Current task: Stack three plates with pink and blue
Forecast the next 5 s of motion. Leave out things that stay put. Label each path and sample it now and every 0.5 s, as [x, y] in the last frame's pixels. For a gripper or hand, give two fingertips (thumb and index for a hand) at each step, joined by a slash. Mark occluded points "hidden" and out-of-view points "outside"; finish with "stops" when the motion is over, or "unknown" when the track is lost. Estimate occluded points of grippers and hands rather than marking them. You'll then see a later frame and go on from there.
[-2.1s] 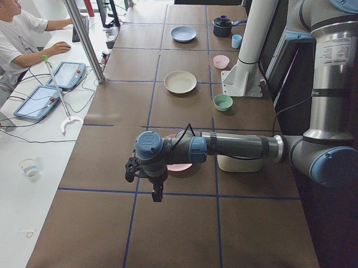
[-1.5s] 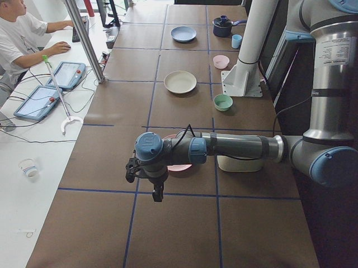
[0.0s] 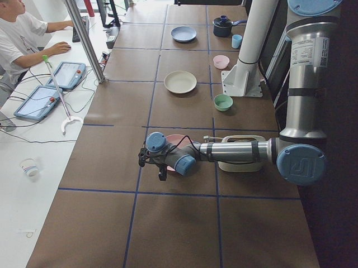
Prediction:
pink plate: [177, 152] [177, 152] [175, 149] [171, 134] [175, 96] [178, 79] [180, 81] stops
blue plate: [183, 34] [183, 34] [183, 34] [183, 34] [183, 34] [183, 34] [183, 34] [183, 34] [183, 34] [183, 35] [176, 43]
hand on the left: [72, 26]/[77, 25] [70, 23]/[72, 19] [60, 30]/[61, 25] [38, 51]/[41, 52] outside outside outside outside outside outside outside
robot's left gripper: [166, 177]/[167, 161] [166, 178]/[168, 164] [168, 172]/[169, 168] [164, 148]/[164, 147] [169, 100]/[169, 99] [179, 87]/[179, 86] [173, 92]/[174, 83] [167, 94]/[168, 81] [166, 94]/[168, 81] [166, 94]/[168, 80] [165, 91]/[167, 77]
robot's right gripper: [178, 6]/[178, 1] [179, 7]/[178, 3] [179, 7]/[178, 3] [179, 8]/[178, 4] [179, 8]/[178, 5] [179, 9]/[178, 5] [179, 11]/[178, 8] [183, 22]/[182, 18] [181, 28]/[182, 25] [181, 29]/[181, 28] [175, 34]/[175, 34]

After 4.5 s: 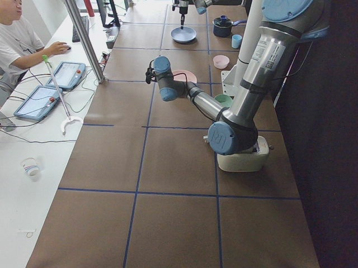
blue plate: [183, 34] [177, 43] [176, 57] [179, 72] [180, 75] [180, 79] stops
robot's left gripper: [166, 94]/[168, 81] [166, 91]/[167, 78] [164, 89]/[165, 75] [163, 89]/[164, 75] [163, 89]/[164, 75] [156, 100]/[157, 86] [137, 130]/[142, 115] [128, 161]/[137, 144] [141, 185]/[149, 166] [148, 188]/[154, 169] [149, 187]/[154, 168]
robot's right gripper: [181, 29]/[181, 28] [176, 34]/[176, 33] [174, 51]/[174, 51] [179, 65]/[179, 65] [180, 67]/[180, 66] [172, 47]/[174, 45] [164, 17]/[165, 14] [174, 4]/outside [177, 5]/[176, 0] stops

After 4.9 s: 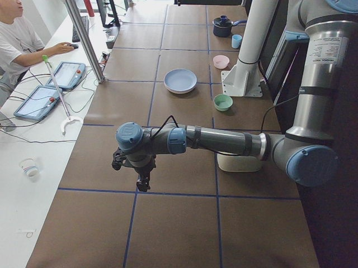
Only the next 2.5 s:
hand on the left: outside outside outside [39, 38]/[44, 41] [40, 42]/[44, 45] [40, 47]/[44, 51]
hand on the right: [68, 45]/[74, 45] [68, 45]/[73, 45] [57, 42]/[62, 44] [45, 39]/[50, 42] [41, 41]/[45, 44] [41, 46]/[45, 49]
robot's left gripper: [149, 188]/[154, 168] [149, 186]/[155, 166] [149, 183]/[154, 164] [154, 186]/[161, 166] [155, 187]/[161, 168] [156, 189]/[162, 170]

